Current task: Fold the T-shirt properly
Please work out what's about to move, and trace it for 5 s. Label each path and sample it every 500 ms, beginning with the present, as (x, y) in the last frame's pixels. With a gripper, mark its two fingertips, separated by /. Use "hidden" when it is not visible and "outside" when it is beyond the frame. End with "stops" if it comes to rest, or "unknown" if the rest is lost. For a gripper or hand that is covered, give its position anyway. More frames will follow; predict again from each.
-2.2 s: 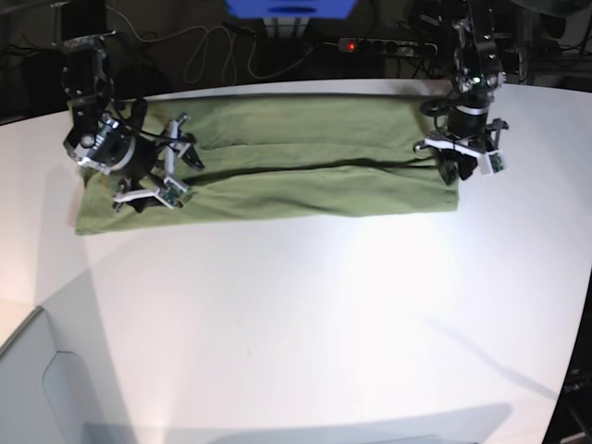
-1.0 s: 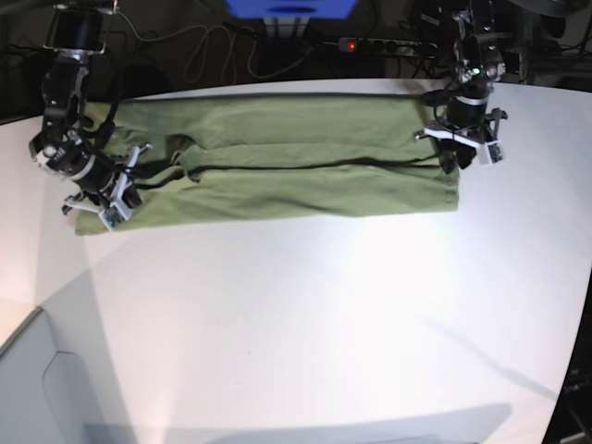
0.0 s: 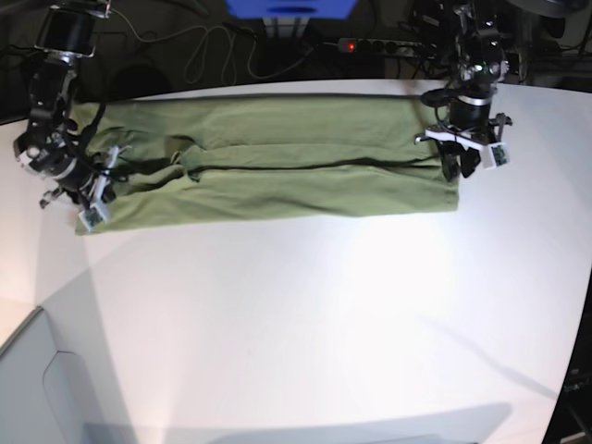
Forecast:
green T-shirt: (266, 159) (266, 159) (266, 159) (267, 159) (268, 160) (269, 160) (270, 161) (253, 165) (230, 167) (216, 167) (211, 166)
robot's left gripper: (480, 176)/(467, 179) (480, 176)/(467, 180) (490, 169)/(456, 177) (487, 157)/(453, 166) (485, 159)/(452, 168) (485, 156)/(452, 166) (470, 160)/(463, 162) (461, 185)/(459, 185) (313, 190)/(311, 189) (279, 195)/(276, 194) (259, 188)/(257, 187)
robot's right gripper: (106, 205)/(106, 205) (117, 168)/(117, 169) (91, 207)/(90, 208) (124, 186)/(123, 186) (130, 181)/(130, 182) (130, 182)/(129, 183) stops

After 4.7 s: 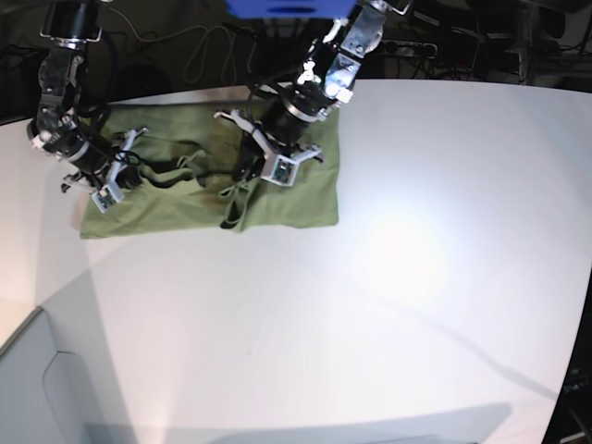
green T-shirt: (212, 166) (211, 165) (210, 163) (209, 163) (207, 162) (207, 164) (206, 172) (202, 172) (201, 175) (219, 176) (235, 176)
robot's left gripper: (258, 186)/(256, 185) (268, 194)/(247, 187) (273, 200)/(245, 186) (227, 157)/(204, 140) (210, 160)/(187, 139) (298, 193)/(271, 181) (299, 183)/(272, 171) (342, 194)/(313, 186) (343, 185)/(316, 179) (341, 189)/(315, 185) (341, 189)/(315, 185)
robot's right gripper: (129, 186)/(129, 187) (129, 186)/(129, 187) (118, 187)/(98, 198) (89, 198)/(67, 207) (106, 185)/(67, 198) (108, 171)/(70, 183) (109, 185)/(81, 191) (97, 194)/(95, 194) (89, 212)/(87, 213) (164, 218)/(162, 220) (238, 194)/(236, 196)

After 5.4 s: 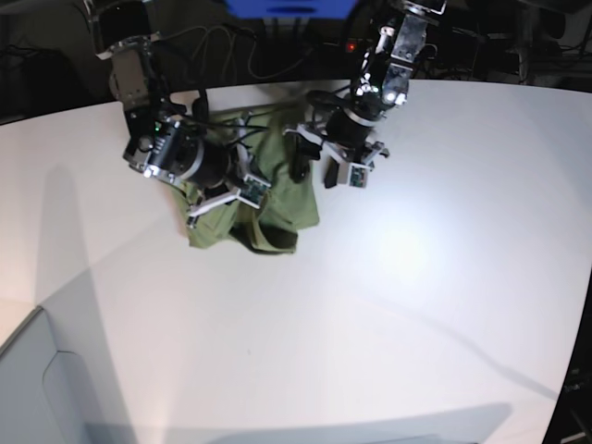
robot's left gripper: (342, 189)/(315, 185) (342, 189)/(315, 184) (342, 187)/(315, 183) (351, 173)/(324, 169) (392, 171)/(365, 169) (395, 173)/(368, 172) (433, 184)/(406, 185) (435, 186)/(408, 187) (392, 186)/(364, 187) (324, 161)/(297, 161) (303, 163)/(288, 162)
robot's right gripper: (260, 194)/(258, 197) (271, 193)/(270, 195) (271, 186)/(255, 211) (222, 233)/(189, 265) (212, 215)/(199, 227) (225, 186)/(224, 187) (270, 125)/(270, 126) (292, 110)/(292, 111) (254, 162)/(240, 183) (192, 190)/(174, 208) (192, 184)/(174, 202)

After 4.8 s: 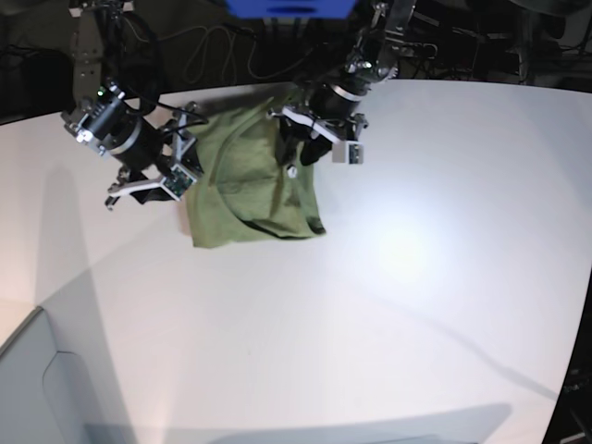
green T-shirt: (251, 173) (255, 172) (263, 169) (264, 167) (265, 166) (265, 166) (264, 167) (263, 169) (246, 190) (205, 175) (204, 166)
robot's left gripper: (319, 164)/(298, 163) (298, 165)/(297, 165) (324, 163)/(323, 163) (349, 156)/(328, 158) (386, 158)/(366, 162) (346, 175)/(324, 177) (345, 173)/(324, 175) (334, 176)/(328, 176) (310, 214)/(308, 213) (245, 220)/(244, 218) (271, 255)/(242, 225)
robot's right gripper: (192, 184)/(174, 202) (193, 179)/(174, 197) (195, 178)/(176, 196) (194, 173)/(176, 191) (195, 173)/(177, 191) (169, 182)/(145, 200) (157, 182)/(129, 202) (143, 185)/(115, 203) (70, 182)/(40, 190) (58, 151)/(28, 155) (84, 161)/(54, 168)

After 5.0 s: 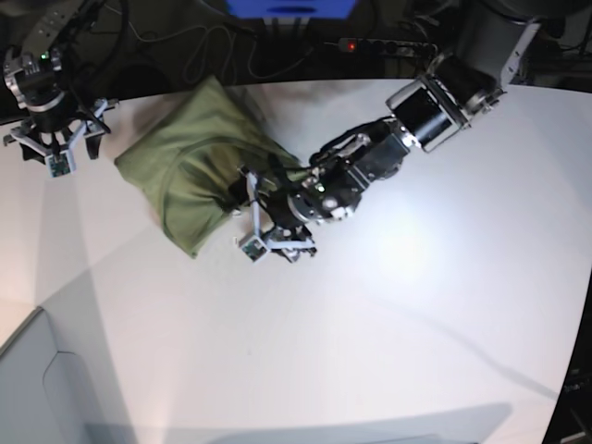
green T-shirt: (204, 166) (206, 165) (211, 165) (229, 163) (233, 161) (237, 158) stops
robot's left gripper: (271, 255)/(242, 225) (362, 271)/(321, 264) (402, 185)/(364, 190) (405, 178)/(369, 184) (422, 184)/(415, 185) (458, 160)/(457, 160) (468, 143)/(468, 143) (464, 119)/(464, 119) (463, 105)/(463, 105) (457, 65)/(457, 65) (448, 19)/(448, 19)
robot's right gripper: (84, 161)/(54, 168) (117, 197)/(99, 205) (128, 168)/(127, 168) (172, 135)/(171, 136) (150, 143)/(150, 144) (219, 133)/(218, 133) (212, 146)/(211, 146) (190, 116)/(190, 117) (184, 123)/(183, 123) (171, 67)/(170, 68) (176, 35)/(175, 35)

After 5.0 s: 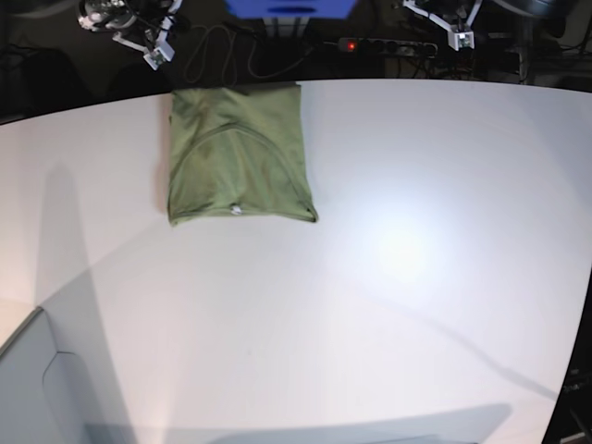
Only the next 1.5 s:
robot's left gripper: (448, 19)/(448, 19) (437, 19)/(437, 19) (410, 14)/(410, 14) (397, 20)/(397, 20)
robot's right gripper: (176, 35)/(175, 35) (195, 28)/(195, 28) (172, 52)/(171, 52) (167, 60)/(167, 61)

